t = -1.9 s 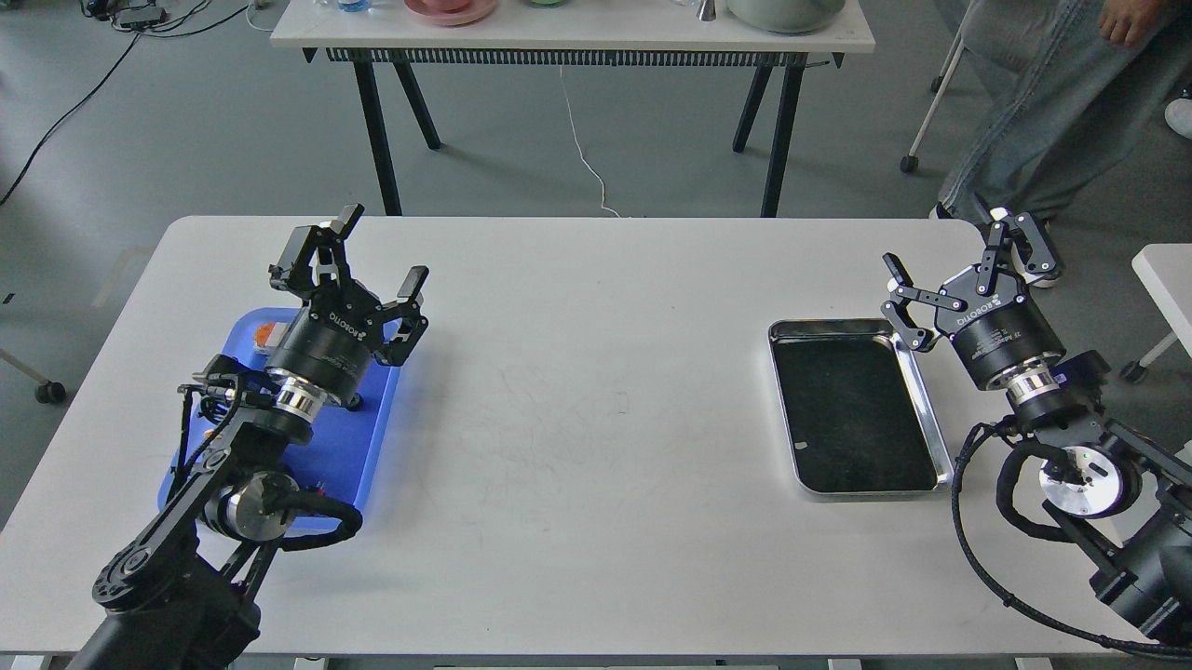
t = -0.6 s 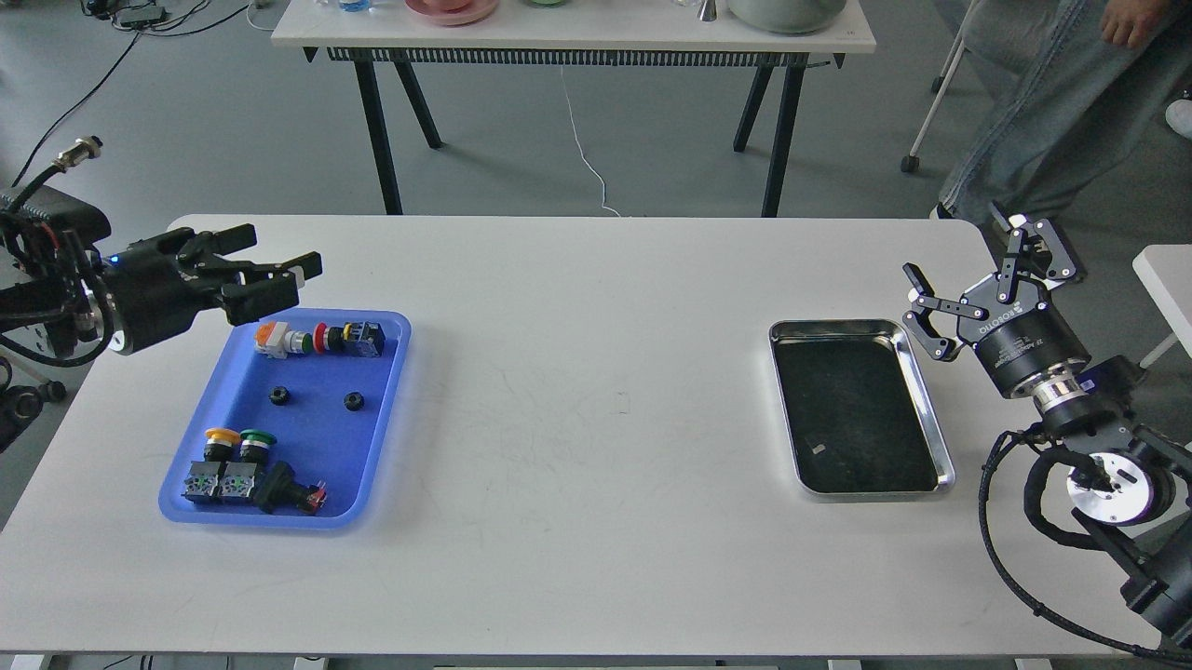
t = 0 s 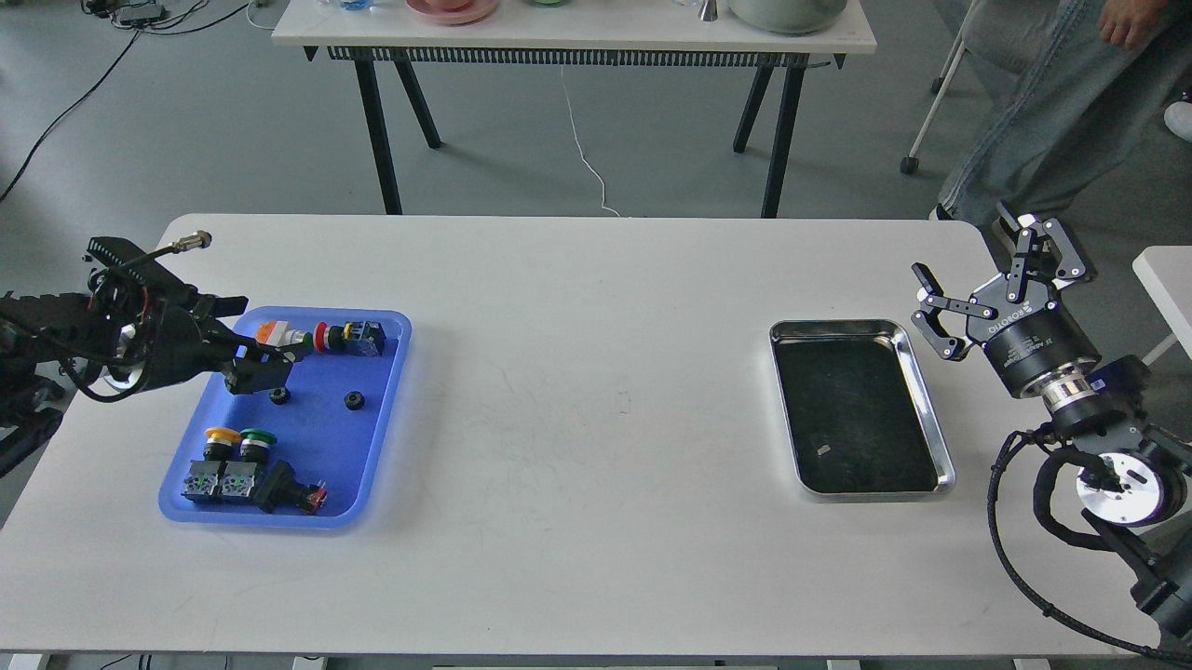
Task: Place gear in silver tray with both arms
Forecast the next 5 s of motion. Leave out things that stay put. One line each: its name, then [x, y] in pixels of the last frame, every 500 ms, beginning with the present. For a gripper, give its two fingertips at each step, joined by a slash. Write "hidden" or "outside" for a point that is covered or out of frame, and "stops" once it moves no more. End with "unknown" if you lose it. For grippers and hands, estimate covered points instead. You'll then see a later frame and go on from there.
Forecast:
small black gear: [279, 395] [279, 395] hidden hidden [279, 395] [279, 395] [279, 384] [292, 349] [352, 300] hidden hidden
robot's left gripper: [301, 347]/[246, 305] [316, 369]/[264, 330] [313, 382]/[264, 348] [308, 396]/[260, 364] [303, 401]/[263, 374] [293, 399]/[271, 384] [282, 394]/[275, 390] [265, 355]/[259, 350] [407, 297]/[402, 288] [640, 322]/[639, 312] [661, 332]/[660, 323]
robot's right gripper: [1000, 202]/[922, 259] [1006, 200]/[929, 257] [1011, 199]/[933, 257] [1016, 198]/[937, 256] [1015, 199]/[937, 257] [1016, 198]/[937, 256] [1015, 197]/[937, 256] [1015, 194]/[937, 253] [1017, 137]/[936, 200] [952, 35]/[878, 112] outside/[783, 6]

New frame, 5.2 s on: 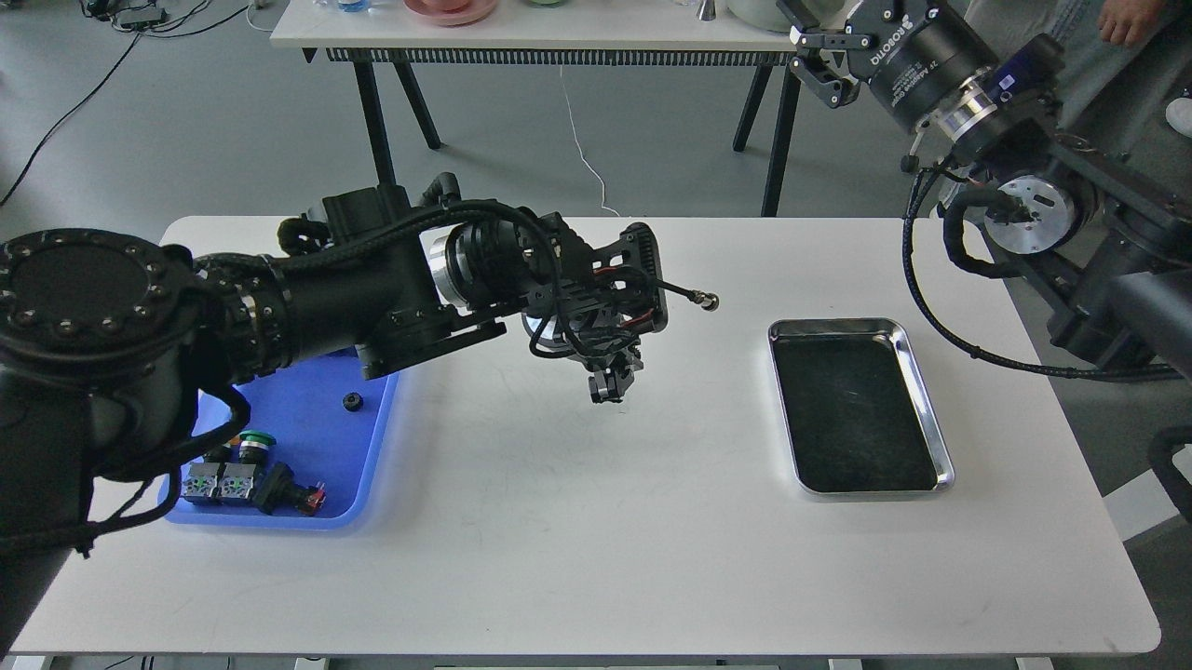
robot's left gripper: [637, 355]/[636, 346] [626, 438]/[625, 429] [651, 493]/[651, 483] [650, 483]/[650, 473] [663, 479]/[663, 472] [689, 453]/[689, 448] [683, 467]/[683, 462] [666, 480]/[664, 455] [667, 510]/[662, 440] [681, 378]/[643, 320] [385, 37]/[423, 104]
robot's right gripper: outside outside/[792, 4] outside/[795, 23] outside/[797, 36] outside/[803, 43] outside/[805, 57] outside/[812, 57] outside/[816, 62] outside/[832, 59] [1014, 30]/[948, 114] [837, 175]/[854, 219]

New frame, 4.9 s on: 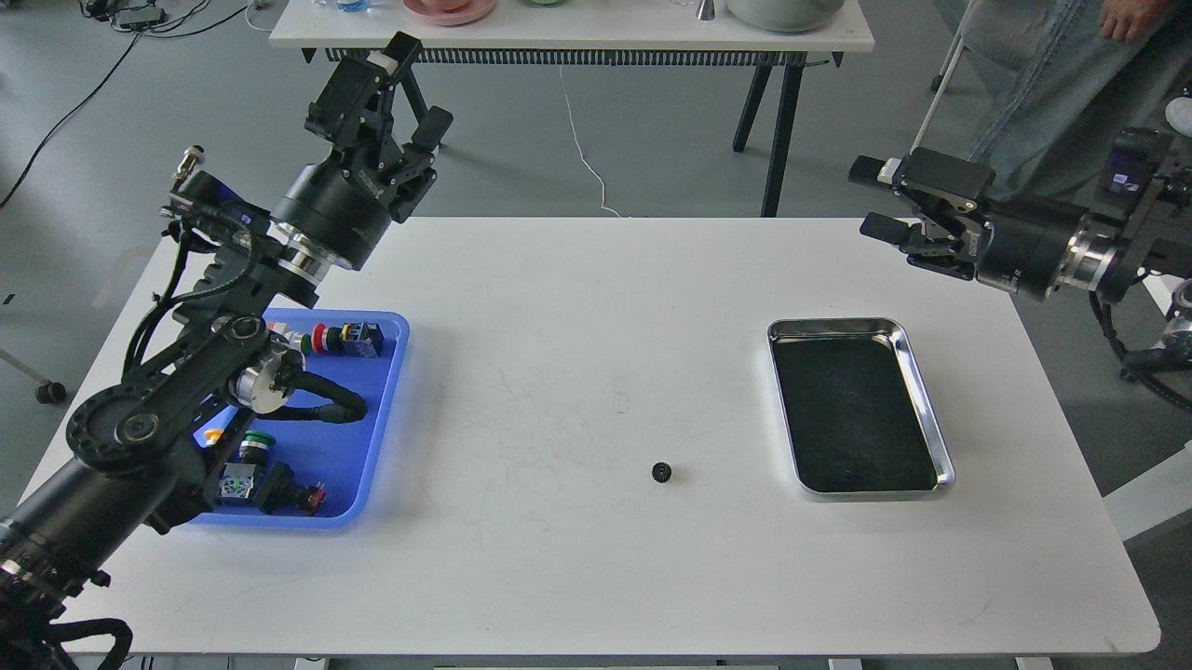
robot's left gripper: [421, 43]/[450, 110] [253, 1]/[331, 76] outside/[334, 72] outside/[334, 75] outside/[331, 74] outside/[330, 73] outside/[330, 73] outside/[328, 71] [255, 0]/[336, 75] stops
robot's right gripper: [861, 162]/[868, 217] [634, 376]/[671, 320] [625, 497]/[642, 427] [644, 498]/[659, 432] [645, 506]/[656, 458] [653, 495]/[659, 468] [652, 482]/[655, 469] [677, 395]/[679, 387] [863, 324]/[868, 317] [863, 391]/[870, 383] [826, 412]/[839, 395]

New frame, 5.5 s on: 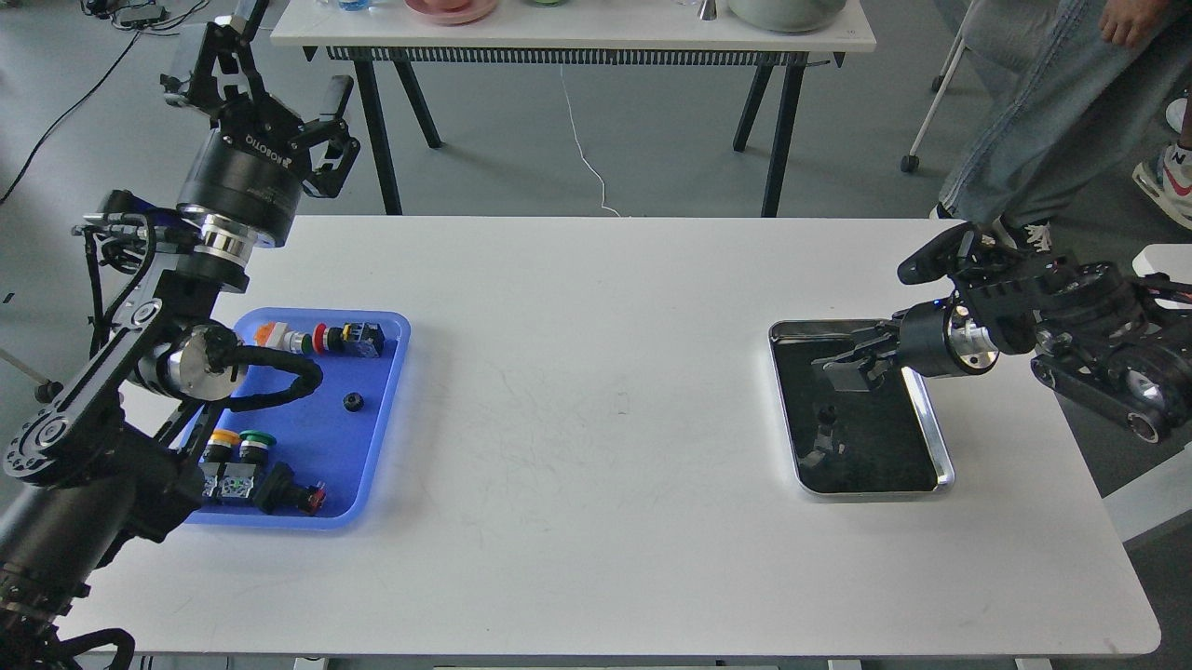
robot's left gripper: outside/[338, 74] [281, 7]/[357, 82] [421, 158]/[392, 171] [367, 325]/[326, 262] [352, 376]/[317, 319] [353, 385]/[325, 344] [369, 404]/[343, 364] [365, 404]/[338, 365] [363, 406]/[336, 369] [365, 409]/[339, 372] [370, 406]/[350, 378]
robot's right gripper: [815, 380]/[861, 342] [882, 182]/[890, 240] [952, 181]/[900, 248] [951, 183]/[898, 250] [959, 185]/[906, 252] [970, 183]/[916, 250] [983, 190]/[928, 256] [992, 198]/[936, 264] [994, 199]/[939, 265] [998, 208]/[943, 274] [1003, 209]/[947, 275]

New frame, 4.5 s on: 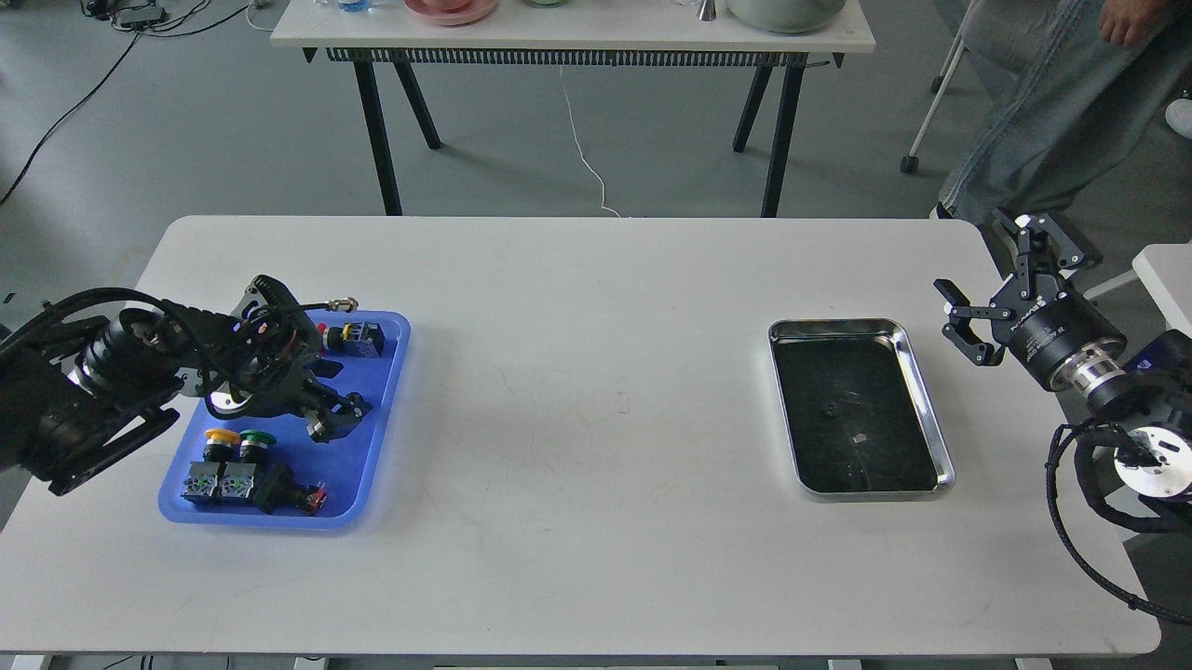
small black gear: [352, 400] [352, 400] [352, 400] [352, 399] [343, 373] hidden hidden hidden hidden hidden hidden
robot's left gripper: [366, 409]/[339, 372] [370, 406]/[350, 378] [364, 414]/[343, 387] [354, 404]/[348, 397] [354, 384]/[349, 378] [408, 301]/[404, 292] [666, 374]/[665, 364] [666, 426]/[666, 417] [614, 439]/[614, 431] [607, 462]/[607, 454] [640, 489]/[640, 484]
robot's right gripper: [998, 208]/[943, 274] [1003, 209]/[947, 275] [1003, 210]/[947, 275] [1002, 210]/[947, 276] [1005, 206]/[948, 272] [1008, 197]/[949, 263] [1011, 141]/[949, 211] [964, 43]/[912, 128] [890, 43]/[852, 127] [883, 48]/[846, 132] [882, 54]/[845, 137]

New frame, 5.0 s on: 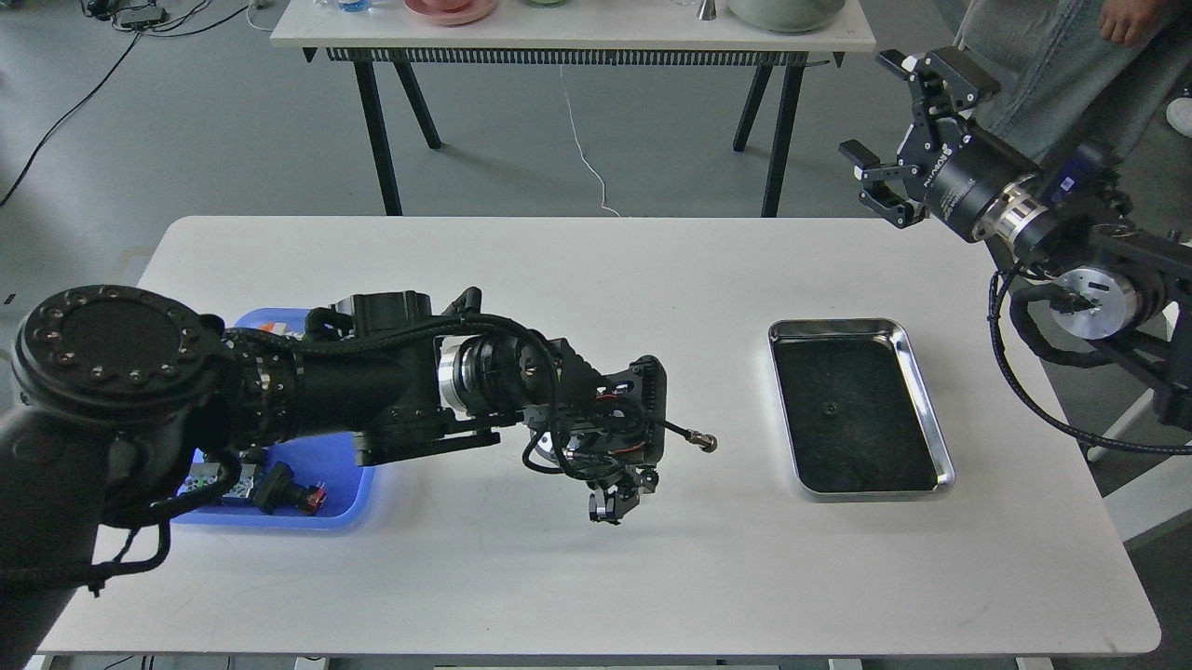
robot's left gripper: [641, 488]/[641, 482] [673, 444]/[673, 439] [675, 479]/[675, 475] [671, 466]/[670, 461] [657, 464]/[656, 445] [652, 484]/[651, 435] [663, 497]/[665, 415] [529, 173]/[497, 193] [321, 30]/[367, 102] [317, 27]/[373, 103] [323, 35]/[378, 110]
robot's right gripper: [882, 54]/[846, 137] [882, 65]/[847, 147] [884, 65]/[850, 147] [881, 67]/[847, 149] [881, 68]/[846, 150] [884, 68]/[850, 150] [914, 78]/[877, 159] [895, 163]/[885, 235] [716, 321]/[765, 319] [627, 436]/[656, 375] [634, 468]/[659, 408]

